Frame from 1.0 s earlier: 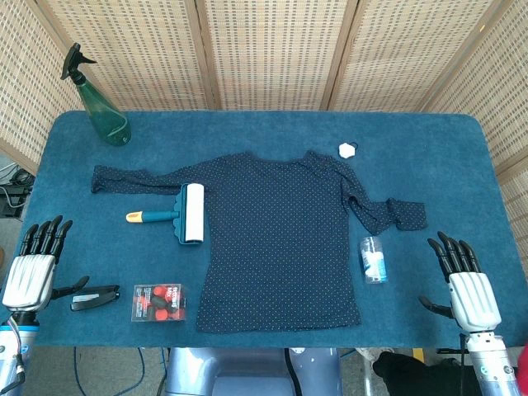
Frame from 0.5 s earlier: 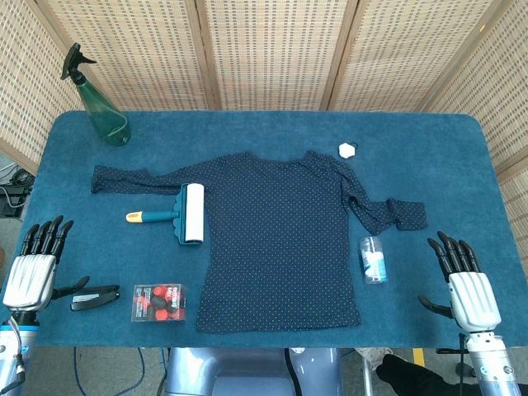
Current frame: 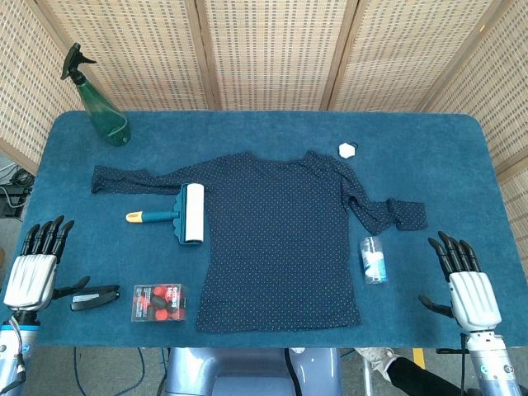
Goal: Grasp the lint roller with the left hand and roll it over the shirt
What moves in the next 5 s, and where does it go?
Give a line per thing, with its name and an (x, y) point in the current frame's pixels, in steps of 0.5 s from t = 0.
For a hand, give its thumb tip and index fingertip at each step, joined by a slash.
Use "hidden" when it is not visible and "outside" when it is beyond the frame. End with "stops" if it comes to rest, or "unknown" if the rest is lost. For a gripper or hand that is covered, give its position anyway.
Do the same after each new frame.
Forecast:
teal and white lint roller: (177, 215) (177, 215) (177, 215) (177, 215) (177, 215) (178, 215) (184, 211) (198, 208) (210, 214) (221, 222) (249, 225)
left robot hand: (89, 277)/(73, 221) (87, 263)/(68, 208) (107, 238)/(102, 205) (129, 224)/(128, 202) (146, 223)/(148, 204) (154, 224)/(155, 208) (162, 221)/(162, 207) (175, 217)/(175, 204) (186, 222)/(189, 208) (200, 227)/(205, 214) (231, 230)/(237, 219)
right robot hand: (419, 296)/(429, 238) (422, 295)/(433, 238) (424, 294)/(434, 237) (429, 291)/(440, 235) (432, 289)/(445, 233) (434, 287)/(448, 231) (435, 287)/(449, 231) (437, 286)/(453, 230) (439, 286)/(456, 230) (436, 288)/(452, 231) (433, 289)/(449, 232)

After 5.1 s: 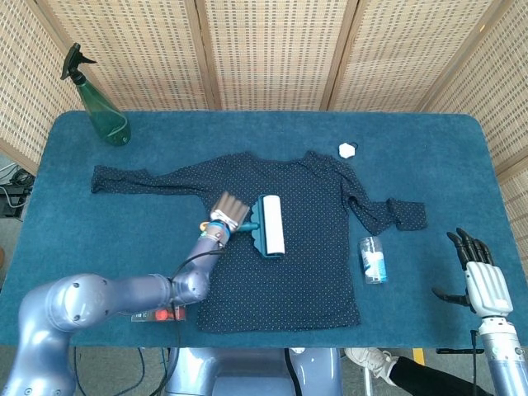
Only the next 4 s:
teal and white lint roller: (255, 226) (246, 228) (205, 224) (232, 224) (253, 225) (225, 224) (194, 222) (175, 225) (173, 226)
left robot hand: (238, 231)/(243, 219) (229, 232)/(233, 220) (187, 227)/(192, 215) (213, 229)/(219, 217) (236, 231)/(241, 219) (207, 231)/(213, 217) (174, 231)/(182, 211) (164, 229)/(173, 189) (153, 232)/(161, 181)
right robot hand: (432, 289)/(448, 233) (431, 290)/(446, 233) (426, 294)/(437, 237) (428, 291)/(441, 235) (429, 292)/(441, 235) (426, 293)/(437, 237) (420, 296)/(430, 239) (417, 298)/(426, 240) (421, 295)/(431, 238)

